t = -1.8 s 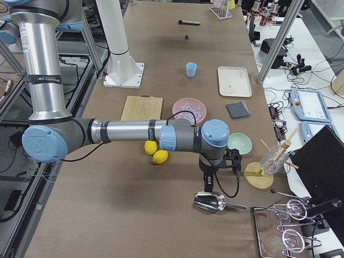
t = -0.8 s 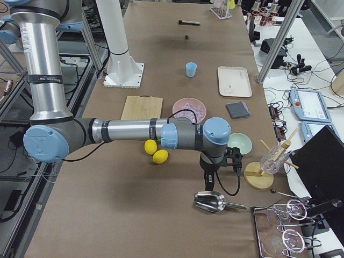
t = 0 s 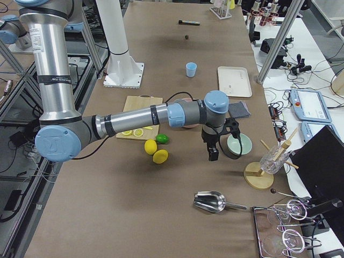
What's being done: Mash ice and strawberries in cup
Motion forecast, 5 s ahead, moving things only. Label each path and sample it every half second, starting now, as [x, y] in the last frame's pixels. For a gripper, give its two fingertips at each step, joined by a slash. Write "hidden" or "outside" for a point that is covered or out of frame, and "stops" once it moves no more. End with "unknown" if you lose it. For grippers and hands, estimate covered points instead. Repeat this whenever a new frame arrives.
robot's right gripper: [206, 143]/[211, 159] [201, 123]/[209, 137] [199, 109]/[203, 121] [197, 100]/[196, 111] [195, 99]/[191, 108] [193, 101]/[186, 109] [190, 103]/[182, 111] [186, 100]/[179, 108] [188, 101]/[181, 108] [190, 103]/[182, 109] [189, 105]/[183, 110]

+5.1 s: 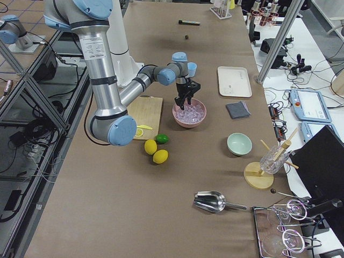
clear ice cube: [185, 110] [185, 110] [185, 110] [185, 109] [185, 109] [188, 97] [190, 84] [193, 72] [195, 68] [196, 64] [197, 61]
robot's right gripper: [189, 105]/[183, 110] [189, 106]/[182, 110] [187, 107]/[182, 112] [187, 109]/[182, 112] [186, 109]/[183, 111] [190, 103]/[187, 105] [192, 86]/[190, 89] [195, 71]/[193, 74] [199, 66]/[197, 68] [201, 60]/[199, 63] [198, 60]/[197, 63]

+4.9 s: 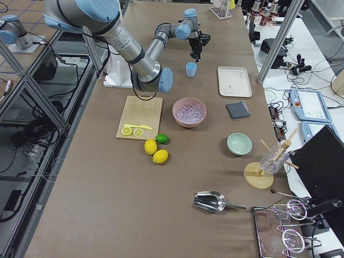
robot's right gripper: [199, 60]/[197, 62] [196, 63]/[195, 65] [196, 63]/[193, 66] [195, 61]/[190, 69] [193, 73]/[191, 82] [189, 90]/[189, 99] [186, 103]/[187, 112] [182, 108]/[183, 116] [180, 112]/[181, 117] stops

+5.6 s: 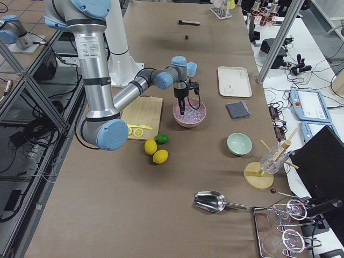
clear ice cube: [182, 115] [185, 100] [188, 85] [191, 71] [192, 63] [192, 62] hidden hidden hidden hidden hidden
robot's right gripper: [182, 112]/[182, 115] [187, 99]/[187, 102] [189, 80]/[189, 83] [192, 66]/[192, 68] [193, 59]/[193, 61] [193, 60]/[192, 63] [192, 62]/[191, 70] [192, 78]/[192, 87] [189, 94]/[189, 104] [186, 104]/[186, 114] [186, 109]/[186, 117]

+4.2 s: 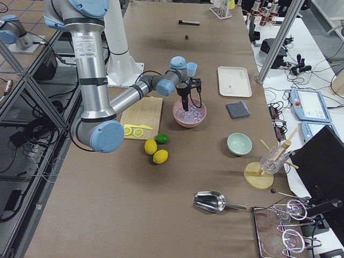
clear ice cube: [187, 115] [187, 115] [187, 115] [187, 114] [188, 111] [192, 99] [193, 83] [191, 67] [190, 64] [190, 62] hidden
robot's right gripper: [187, 100]/[187, 111] [186, 107]/[186, 116] [187, 109]/[187, 117] [187, 111]/[187, 115] [187, 110]/[187, 113] [192, 99]/[192, 102] [193, 80]/[193, 83] [192, 66]/[191, 68] [191, 60]/[190, 62] [191, 61]/[190, 63] [194, 58]/[192, 65]

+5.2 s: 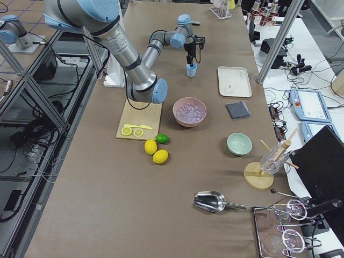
robot's left gripper: outside [194, 2]/[192, 6] [192, 18]/[190, 22] [191, 29]/[189, 34] [191, 32]/[189, 36] [190, 34]/[188, 38] [189, 35]/[188, 38] [188, 35]/[187, 38] [187, 36]/[186, 38] [187, 35]/[186, 37] [191, 35]/[190, 37]
robot's right gripper: [195, 58]/[192, 67] [198, 69]/[198, 79] [202, 86]/[203, 98] [201, 109]/[204, 123] [198, 135]/[204, 151] [196, 146]/[203, 164] [195, 160]/[201, 178] [192, 166]/[198, 185] [192, 161]/[196, 180] [192, 158]/[197, 177] [194, 158]/[198, 178]

